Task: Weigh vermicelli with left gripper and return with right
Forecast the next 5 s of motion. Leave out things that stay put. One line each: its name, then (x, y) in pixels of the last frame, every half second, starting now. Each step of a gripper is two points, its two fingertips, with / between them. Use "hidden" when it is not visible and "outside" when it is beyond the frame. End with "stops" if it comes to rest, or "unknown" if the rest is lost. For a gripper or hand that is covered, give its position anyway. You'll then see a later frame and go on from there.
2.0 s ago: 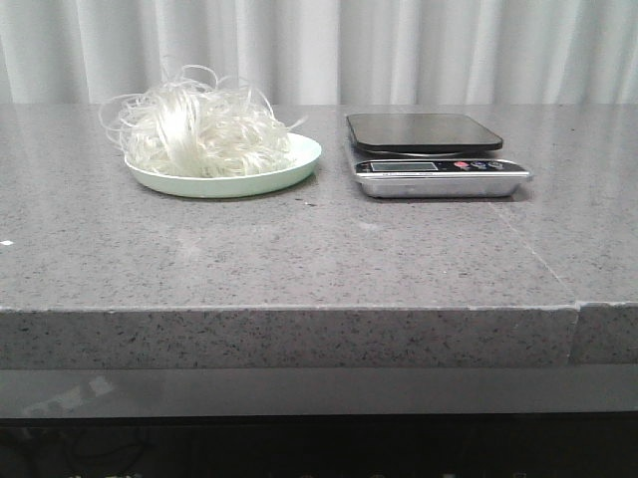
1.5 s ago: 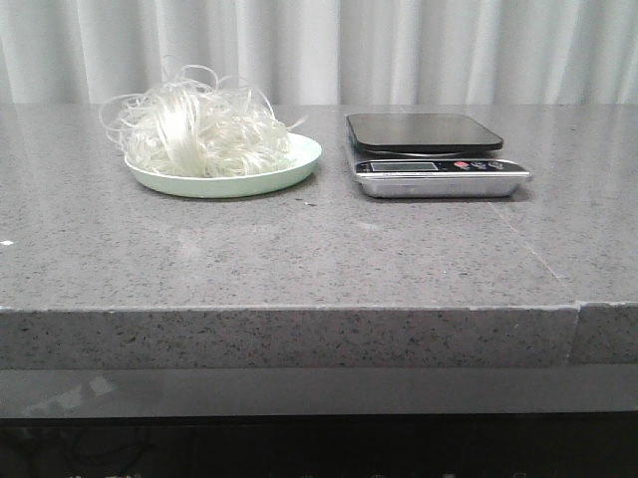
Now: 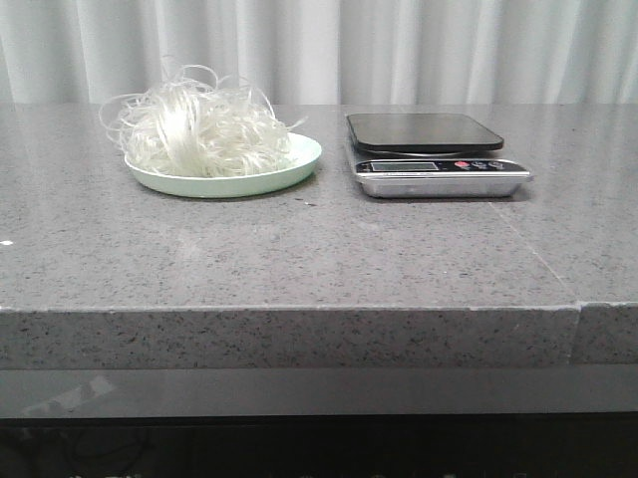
white vermicelli bundle: (203, 132) (203, 132) (203, 132) (203, 132) (203, 133) (203, 133) (205, 134) (205, 130) (270, 39) (363, 19) (420, 68)
left gripper: outside outside outside outside outside (154, 122)/(213, 131) (163, 125)/(211, 138) (169, 115)/(203, 126) outside outside (401, 38)/(439, 44)

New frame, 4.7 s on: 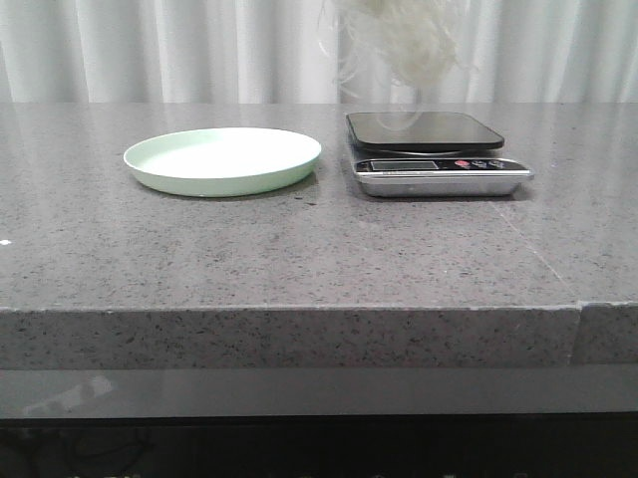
white vermicelli bundle: (397, 28) (432, 89) (426, 90) (422, 92) (422, 92) (422, 92) (422, 92) (422, 92) (422, 92) (422, 93) (423, 97)

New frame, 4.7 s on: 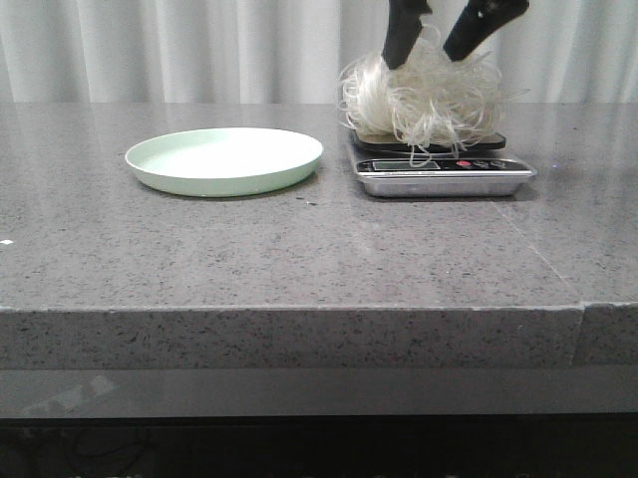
white vermicelli bundle: (423, 94) (424, 98) (409, 80) (322, 9) (222, 49) (225, 78) (229, 108) (231, 129) stops
right gripper: (392, 68)/(452, 58) (405, 81)/(443, 74) (416, 92)/(436, 88) outside outside outside outside outside outside outside outside

